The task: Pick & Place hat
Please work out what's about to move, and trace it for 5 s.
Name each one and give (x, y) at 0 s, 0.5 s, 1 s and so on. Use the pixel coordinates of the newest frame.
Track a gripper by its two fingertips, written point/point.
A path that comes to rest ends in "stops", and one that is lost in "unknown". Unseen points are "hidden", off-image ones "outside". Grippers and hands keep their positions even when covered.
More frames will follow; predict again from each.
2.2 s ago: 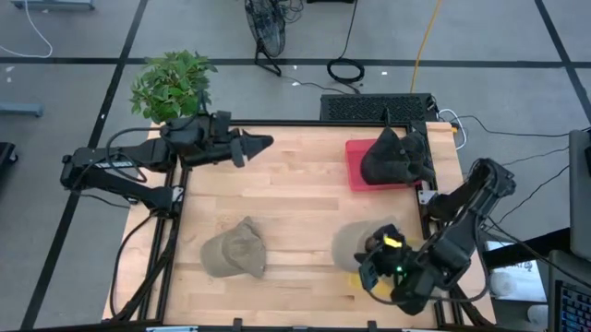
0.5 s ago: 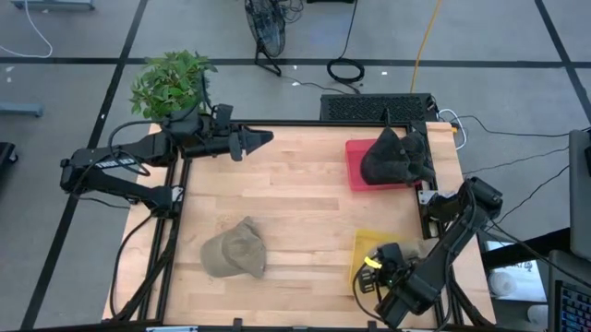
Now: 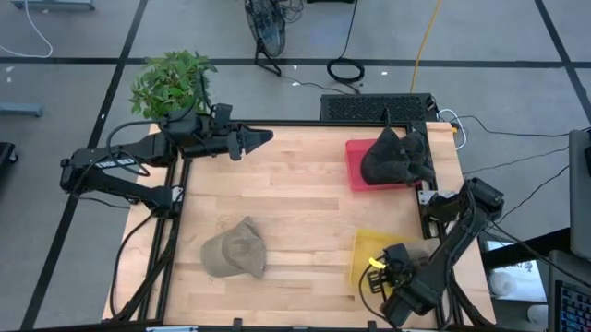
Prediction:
robot's right gripper: (393, 267)/(393, 267) (388, 268)/(388, 268) (391, 276)/(392, 276) (402, 265)/(403, 265) (396, 271)/(397, 271) (393, 273)/(401, 271) (399, 266)/(407, 264) (392, 271)/(400, 269) (399, 259)/(407, 257) (370, 248)/(377, 245) (309, 221)/(314, 216)

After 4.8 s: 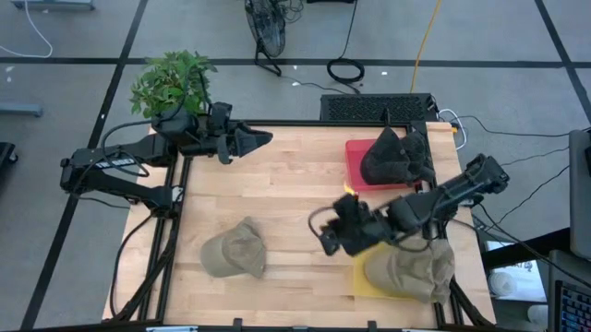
robot's left gripper: (273, 134)/(271, 137) (268, 139)/(264, 142) (263, 151)/(259, 154) (263, 158)/(259, 162) (204, 210)/(205, 215) (209, 249)/(212, 251) (190, 278)/(195, 280) (208, 265)/(212, 265) (197, 275)/(201, 276) (204, 268)/(207, 269) (199, 289)/(202, 290)
robot's right gripper: (321, 230)/(327, 226) (293, 215)/(296, 209) (301, 219)/(306, 216) (266, 239)/(269, 235) (273, 242)/(276, 238) (291, 208)/(293, 203) (294, 207)/(297, 202) (289, 207)/(291, 202) stops

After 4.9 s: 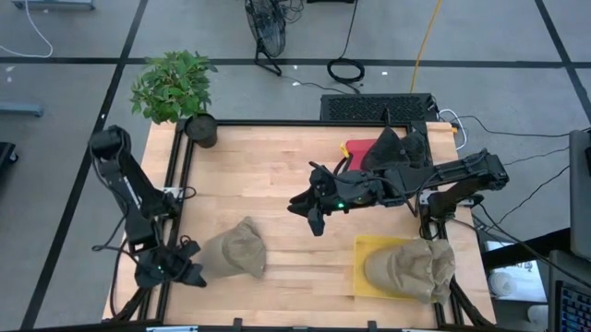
beige cap: (235, 250) (238, 248) (242, 245) (245, 242) (251, 239) (255, 238) (260, 238) (265, 238) (270, 239) (276, 238) (285, 236)
robot's left gripper: (202, 288)/(206, 288) (207, 266)/(211, 267) (207, 260)/(211, 262) (214, 249)/(218, 250) (220, 243)/(221, 243) (217, 241)/(221, 242) (224, 237)/(229, 238) (230, 233)/(235, 234) (240, 234)/(243, 235) (246, 235)/(246, 235) (255, 230)/(255, 230)

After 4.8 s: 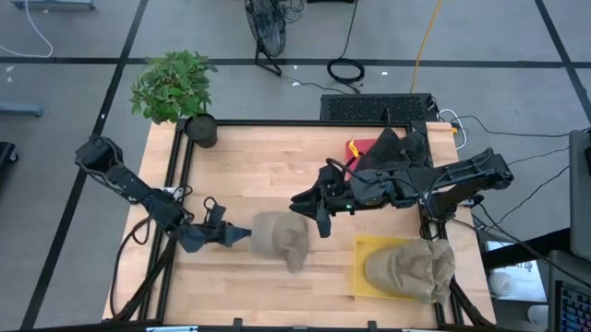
beige cap: (281, 237) (294, 234) (317, 239) (302, 204) (295, 188) (297, 184) stops
robot's left gripper: (252, 233)/(252, 233) (260, 227)/(260, 228) (278, 225)/(278, 225) (272, 203)/(272, 203) (248, 178)/(248, 178) (259, 181)/(259, 181) (266, 183)/(266, 183) stops
robot's right gripper: (289, 206)/(290, 200) (289, 204)/(291, 198) (294, 203)/(296, 198) (299, 201)/(302, 194) (311, 195)/(316, 188) (296, 196)/(302, 189) (299, 197)/(305, 189) (296, 191)/(302, 184) (292, 185)/(297, 179) stops

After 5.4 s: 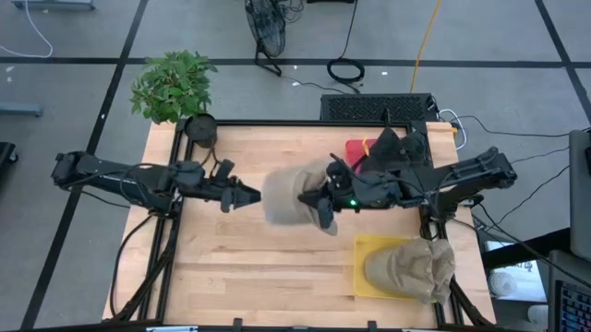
beige cap: (302, 196) (348, 240) (386, 259) (405, 266) (400, 267) (394, 269) (390, 270) stops
robot's left gripper: (263, 194)/(262, 198) (241, 172)/(242, 175) (241, 171)/(241, 174) (241, 171)/(241, 174) (241, 172)/(241, 174) stops
robot's right gripper: (297, 196)/(297, 196) (339, 238)/(339, 238) (374, 256)/(374, 256) (396, 259)/(396, 259) (389, 266)/(389, 266) (382, 270)/(382, 270) (376, 264)/(376, 264) (374, 270)/(375, 270) (373, 269)/(374, 268) (367, 260)/(374, 258) (364, 227)/(366, 227)

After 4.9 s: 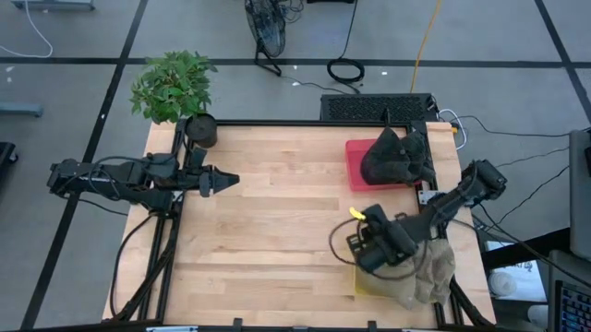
beige cap: (410, 269) (410, 269) (410, 271) (411, 273) (412, 275) (412, 278) (413, 281) (413, 285) stops
beige cap: (390, 272) (390, 272) (390, 274) (392, 278) (393, 282) (393, 286) (394, 290) stops
yellow plastic tray: (389, 267) (389, 267) (389, 269) (389, 273) (390, 276) (390, 280) (391, 284) (391, 289) stops
robot's right gripper: (369, 229)/(373, 228) (361, 226)/(361, 226) (361, 232)/(361, 232) (366, 239)/(366, 239) (368, 239)/(368, 239) (386, 236)/(386, 236) (383, 246)/(383, 246) (387, 252)/(387, 252) (383, 253)/(383, 253) (386, 238)/(386, 238) (365, 211)/(365, 211)

